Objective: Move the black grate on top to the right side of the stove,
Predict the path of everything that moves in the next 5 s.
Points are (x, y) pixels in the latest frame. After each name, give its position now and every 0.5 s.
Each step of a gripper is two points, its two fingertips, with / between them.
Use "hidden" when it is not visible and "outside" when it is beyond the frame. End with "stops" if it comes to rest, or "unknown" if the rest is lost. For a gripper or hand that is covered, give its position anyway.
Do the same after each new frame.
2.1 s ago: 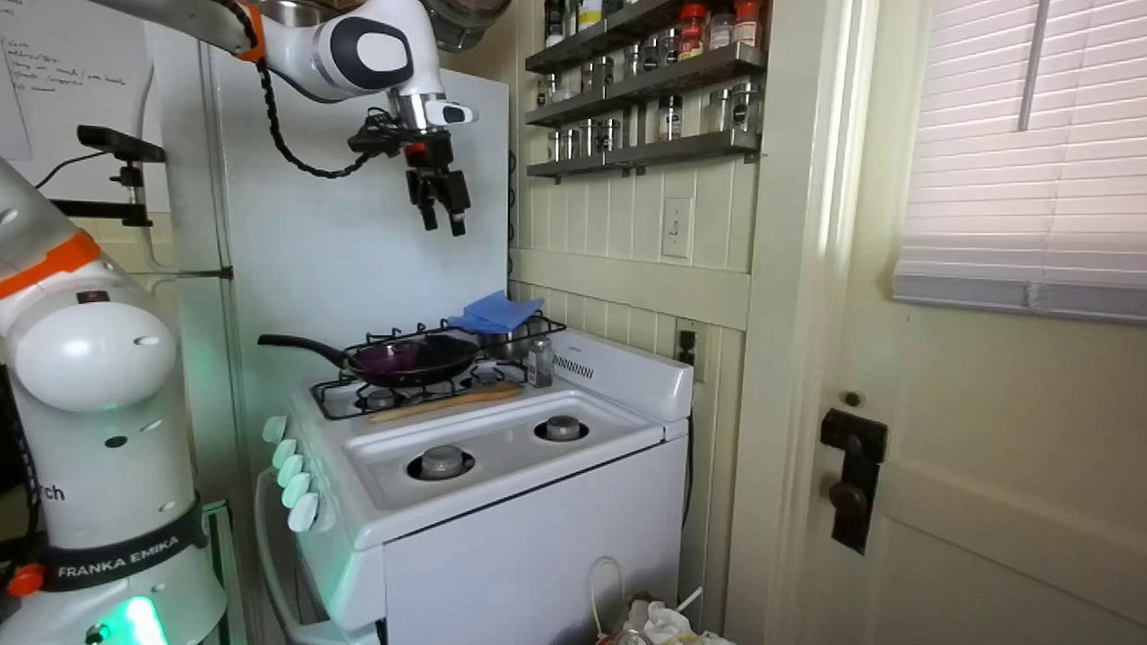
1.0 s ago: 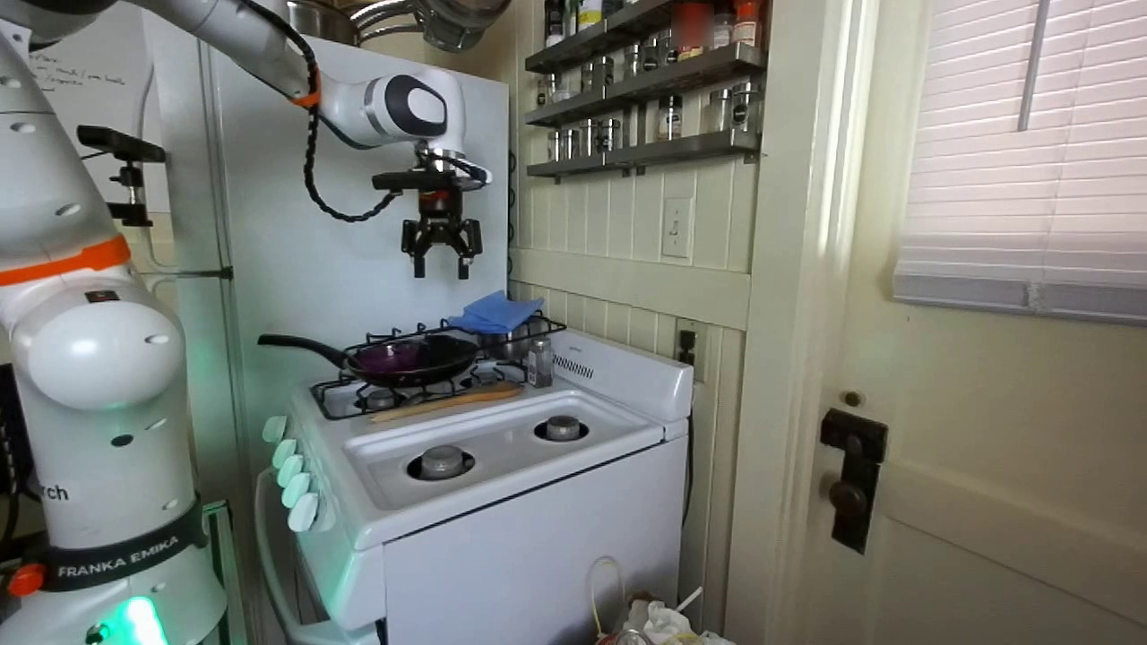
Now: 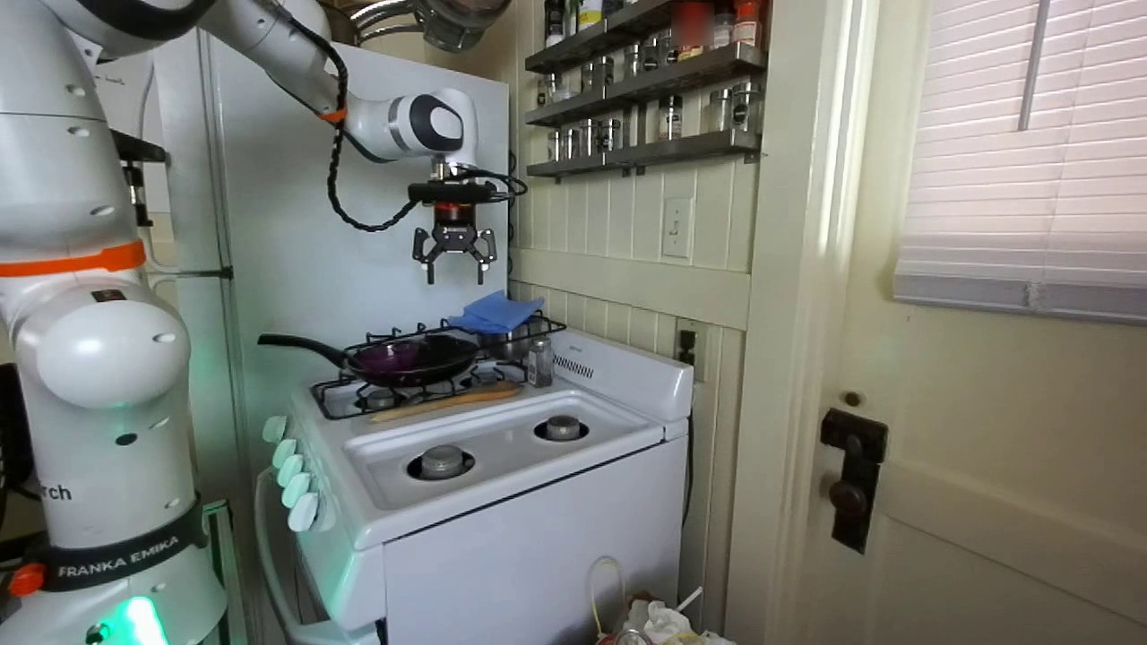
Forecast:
gripper: (480, 285)/(435, 285) (493, 314)/(450, 317) (501, 322)/(462, 327) (500, 322)/(461, 326) (481, 324)/(440, 330) (491, 324)/(450, 335) (496, 320)/(456, 333) (490, 324)/(449, 335) (501, 335)/(461, 346) stops

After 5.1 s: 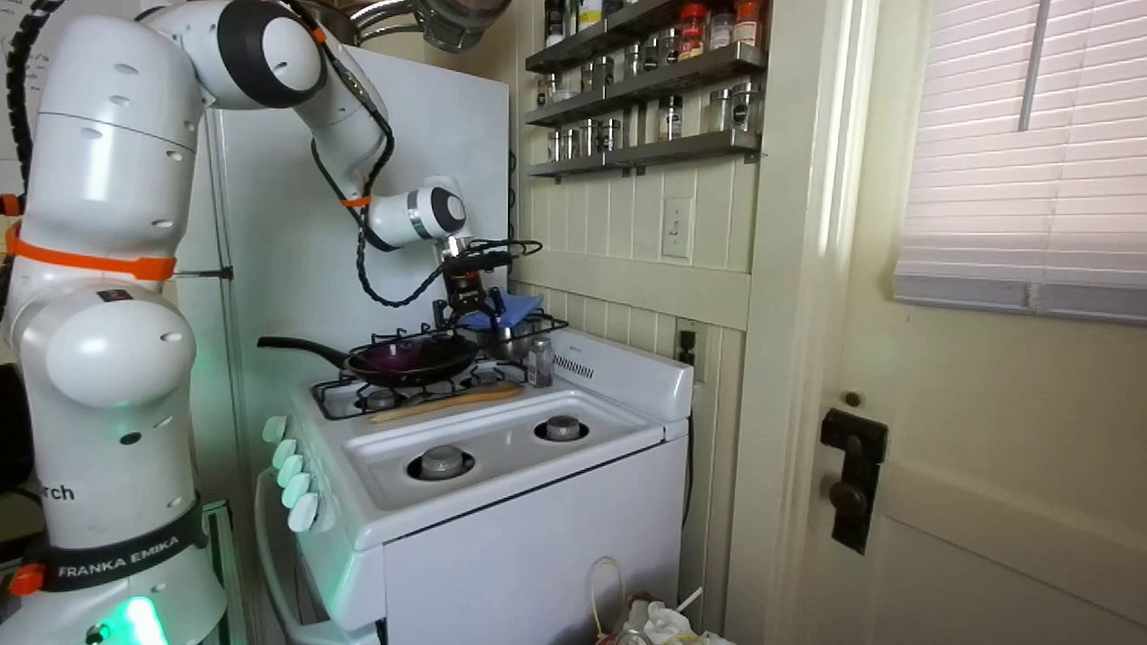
black stove grate: (461, 335) (461, 335) (465, 335) (467, 330) (466, 320) (468, 311) (465, 297) (445, 309) (441, 322) (434, 329) (447, 296)
blue cloth: (500, 312) (500, 312) (506, 310) (509, 304) (507, 290) (509, 283) (512, 269) (504, 283) (500, 297) (496, 301) (507, 260)
gripper: (496, 335)/(460, 346) (493, 335)/(457, 345) (492, 343)/(464, 351) (487, 345)/(469, 350) (476, 336)/(475, 337) (474, 330)/(474, 330) (478, 315)/(478, 315) (453, 330)/(453, 330) (449, 343)/(449, 343) (440, 355)/(440, 355) (458, 316)/(458, 316)

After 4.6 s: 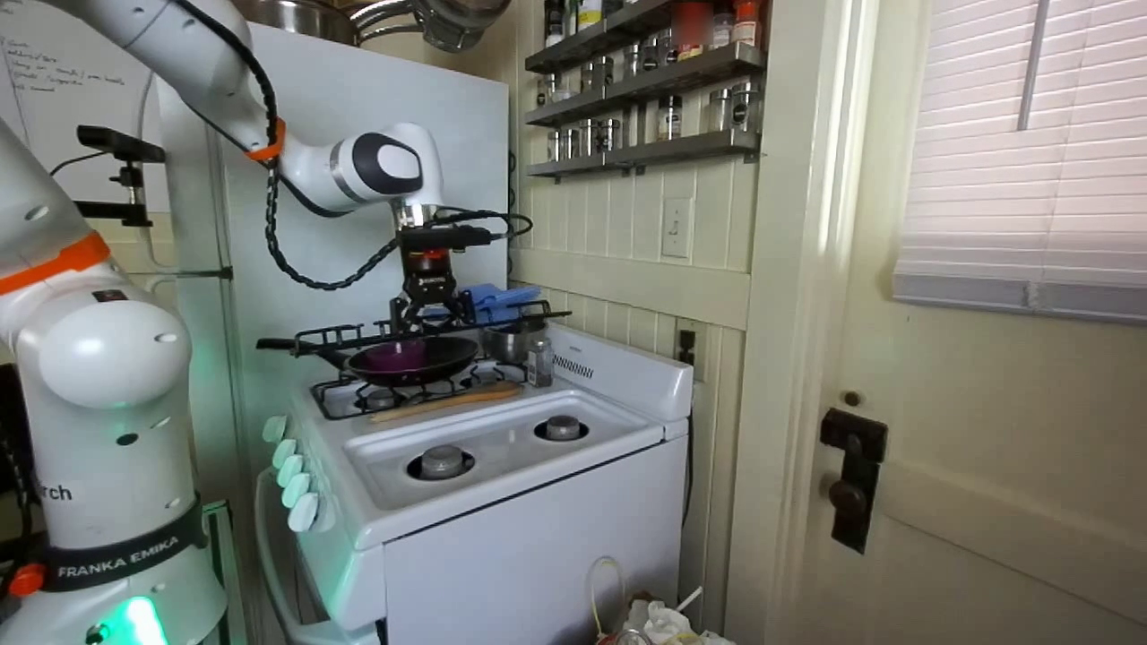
black stove grate: (432, 330) (450, 290) (455, 291) (457, 307) (464, 324) (474, 344) (495, 364) (483, 392) (487, 409) (491, 421) (492, 427)
blue cloth: (495, 301) (510, 252) (520, 252) (526, 273) (537, 284) (544, 301) (557, 324) (551, 353) (553, 366) (556, 377) (558, 385)
gripper: (441, 350)/(441, 350) (462, 312)/(462, 312) (467, 311)/(467, 311) (464, 333)/(464, 333) (471, 351)/(471, 351) (484, 369)/(484, 369) (507, 390)/(507, 390) (495, 423)/(495, 423) (500, 443)/(500, 443) (505, 449)/(505, 449) (505, 457)/(505, 457)

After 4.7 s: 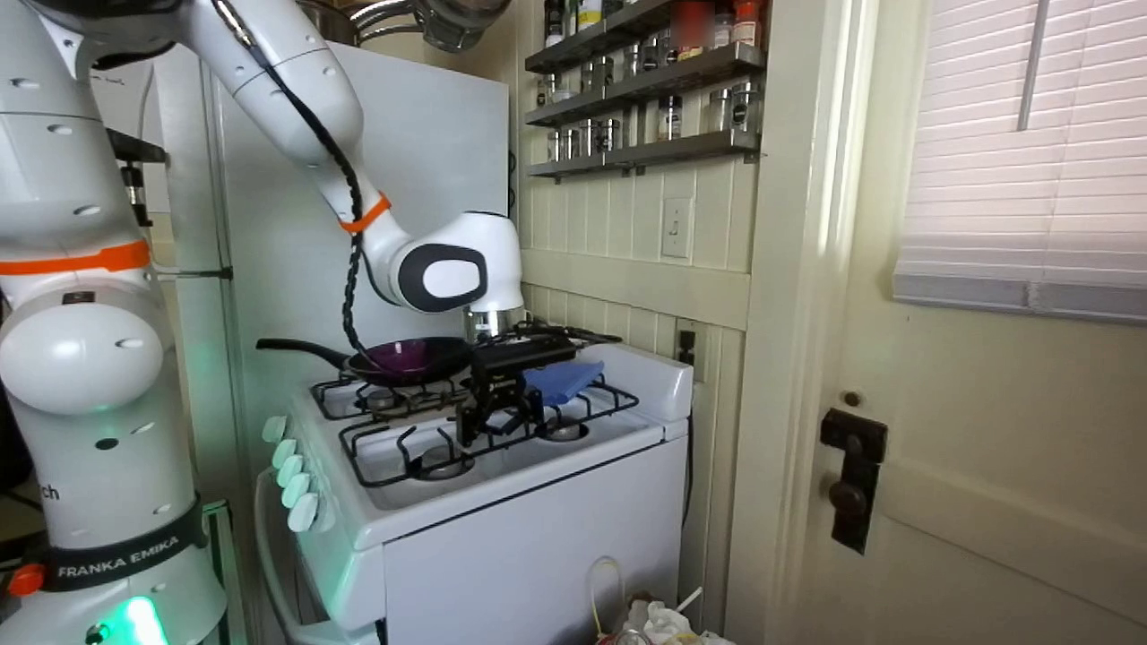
blue cloth: (557, 382) (559, 387) (558, 397) stops
gripper: (504, 453)/(504, 453) (506, 459)/(506, 459) (505, 466)/(505, 466) (498, 477)/(498, 477) (506, 474)/(506, 474) (517, 475)/(517, 475) (519, 474)/(519, 474) (514, 473)/(514, 473) (517, 472)/(509, 475) (530, 457)/(493, 468) (526, 429)/(475, 446)

